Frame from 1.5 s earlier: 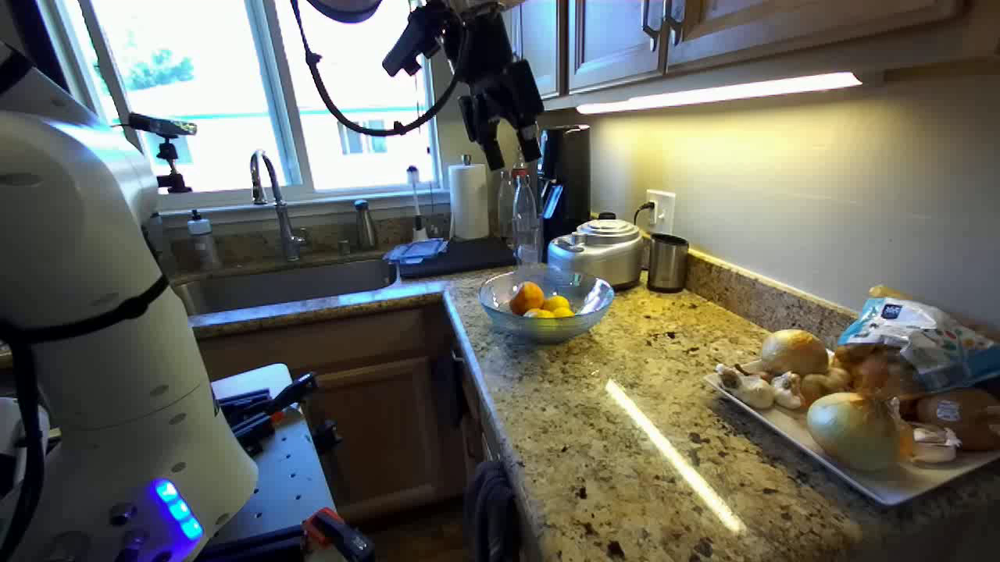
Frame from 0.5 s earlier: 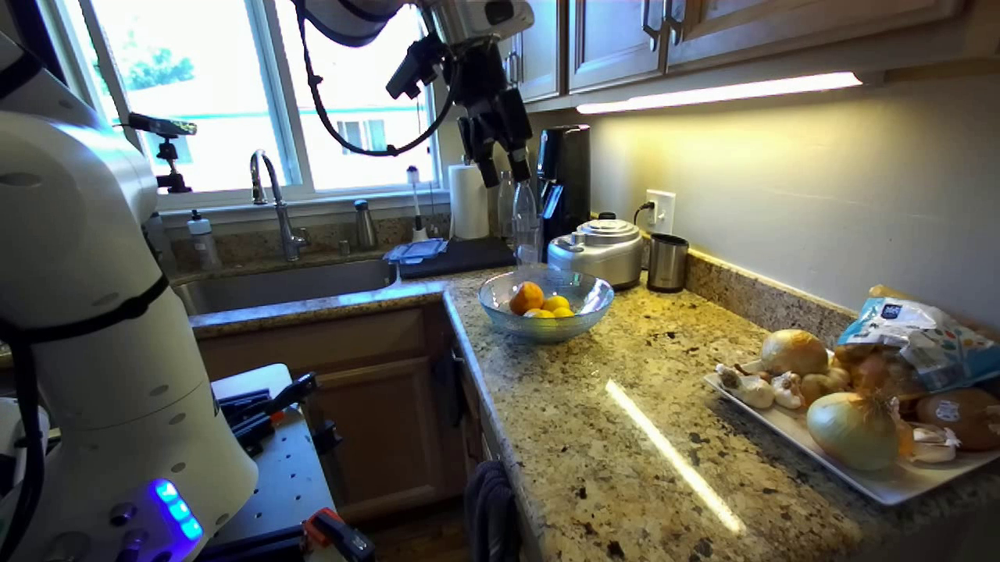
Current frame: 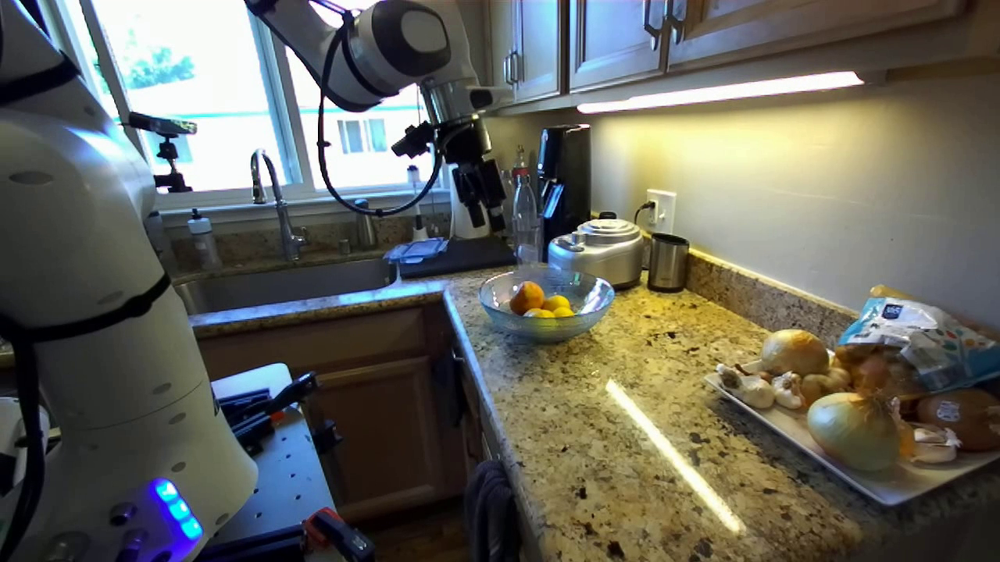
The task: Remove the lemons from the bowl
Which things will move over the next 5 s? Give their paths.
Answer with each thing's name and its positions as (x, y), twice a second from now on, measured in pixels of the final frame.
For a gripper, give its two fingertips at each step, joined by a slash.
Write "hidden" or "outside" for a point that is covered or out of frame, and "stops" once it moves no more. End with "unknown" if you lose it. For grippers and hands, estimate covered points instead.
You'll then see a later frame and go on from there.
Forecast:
yellow lemon: (539, 318) (539, 318) (539, 318) (539, 318) (539, 318) (539, 318) (539, 318) (539, 318) (539, 318) (541, 315) (552, 279)
gripper: (500, 229)/(481, 225) (499, 235)/(479, 230) (498, 254)/(474, 248) (513, 269)/(483, 263) (529, 281)/(496, 275) (533, 282)/(500, 276) (548, 300)/(513, 295) (561, 318)/(524, 314) (558, 323)/(529, 320) (555, 322)/(533, 319) (564, 279)/(542, 279)

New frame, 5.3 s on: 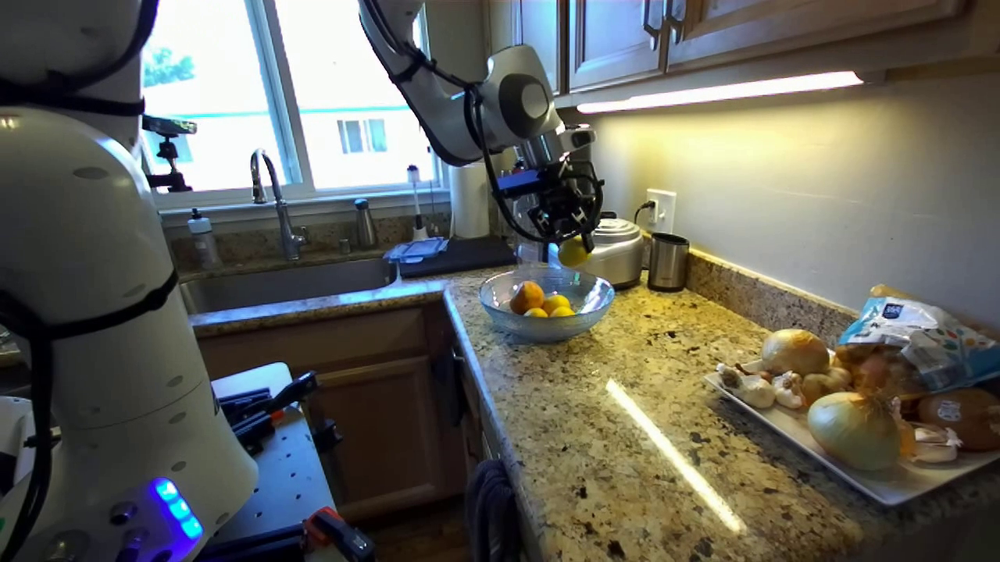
yellow lemon: (573, 251) (599, 275) (602, 328) (598, 361) (593, 368) stops
gripper: (588, 250)/(565, 253) (617, 274)/(593, 275) (615, 332)/(596, 326) (609, 361)/(592, 350) (617, 367)/(595, 350) (633, 322)/(604, 310) (592, 260)/(568, 254) (580, 257)/(559, 251) (577, 257)/(556, 251) (563, 267)/(540, 259) (554, 295)/(525, 286)

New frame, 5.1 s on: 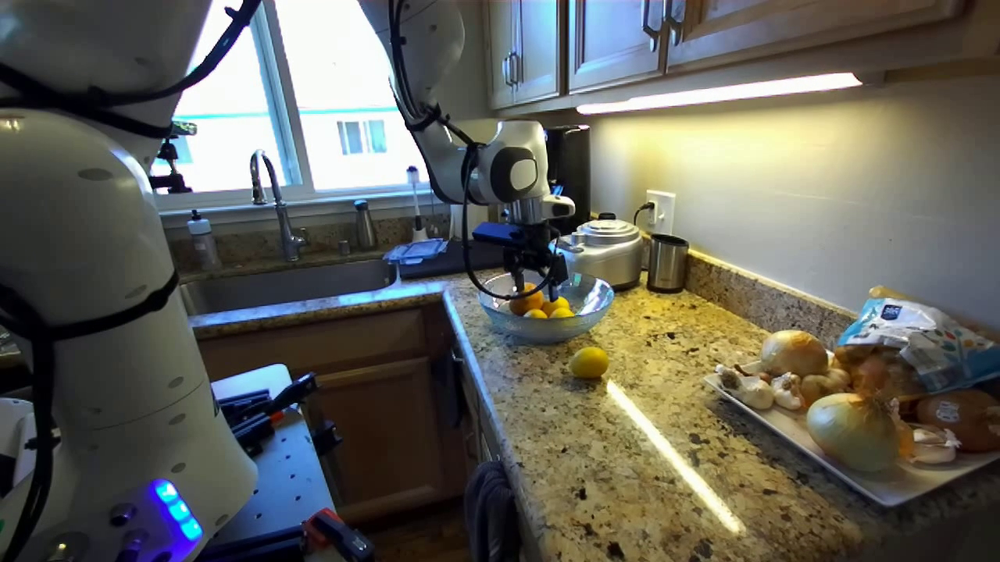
orange-yellow lemon: (530, 295) (530, 295) (530, 295) (530, 296) (533, 297) (535, 298) (537, 293) (553, 280) (585, 263) (613, 298) (641, 342)
gripper: (553, 298)/(522, 289) (543, 303)/(506, 296) (544, 308)/(505, 305) (548, 311)/(509, 309) (545, 314)/(511, 312) (545, 317)/(520, 315) (541, 315)/(524, 314) (551, 286)/(533, 285) (590, 257)/(571, 257) (646, 276)/(627, 274) (651, 340)/(634, 334)

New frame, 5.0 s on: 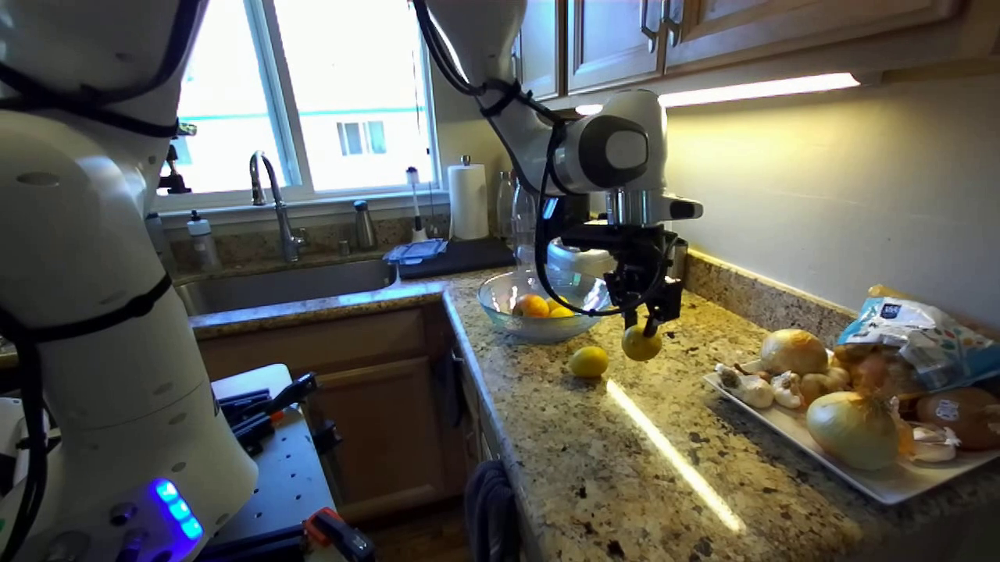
orange-yellow lemon: (641, 342) (625, 383) (625, 393) stops
gripper: (651, 340)/(634, 334) (633, 382)/(618, 373) (646, 353)/(613, 341) (634, 293)/(598, 286) (590, 262)/(557, 257) (548, 260)/(521, 251) (536, 284)/(512, 273) (536, 301)/(513, 289) (538, 310)/(516, 298) stops

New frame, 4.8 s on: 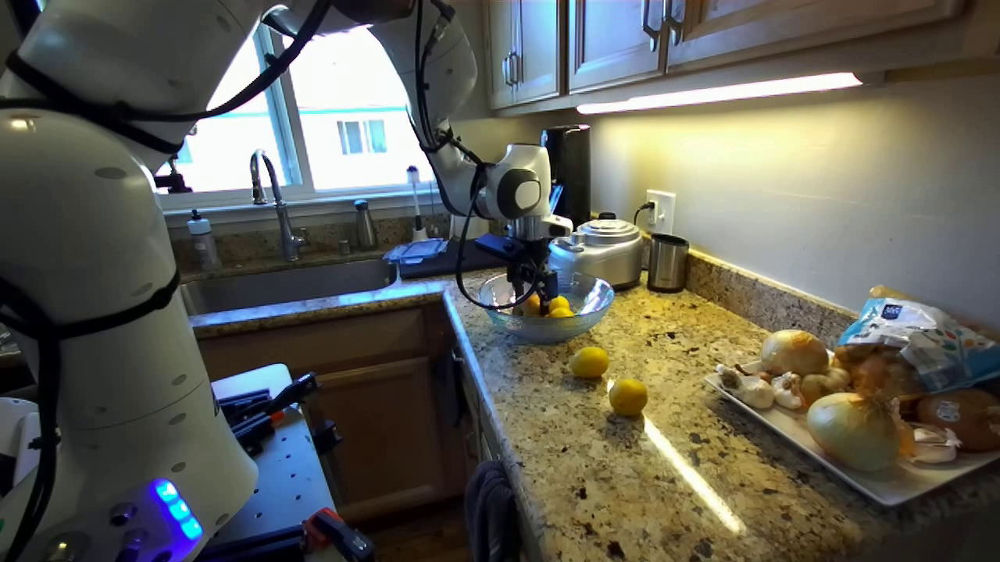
red-yellow apple: (530, 309) (530, 309) (531, 309) (536, 281) (547, 257) (596, 266) (640, 281) (647, 320) (649, 349) (647, 360) (650, 363)
gripper: (543, 312)/(520, 300) (544, 314)/(520, 302) (542, 316)/(520, 304) (544, 298)/(522, 285) (560, 254)/(536, 243) (615, 244)/(590, 236) (654, 285)/(630, 274) (661, 334)/(640, 318) (660, 356)/(641, 338) (657, 369)/(638, 349) (661, 345)/(640, 325)

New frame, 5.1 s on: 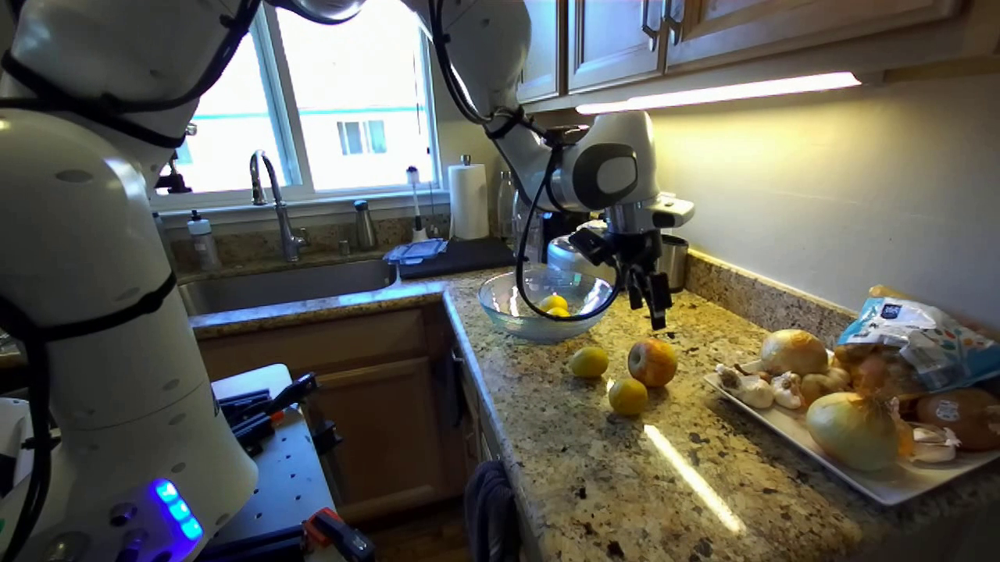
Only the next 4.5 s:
yellow lemon: (555, 308) (555, 308) (555, 308) (555, 308) (555, 308) (556, 309) (558, 308) (559, 291) (581, 283) (603, 274)
gripper: (659, 327)/(638, 309) (624, 267)/(598, 255) (574, 262)/(543, 255) (563, 285)/(528, 281) (568, 310)/(531, 307) (579, 321)/(541, 320) (574, 322)/(549, 322) (574, 296)/(551, 297) (596, 261)/(572, 263) (627, 258)/(602, 259)

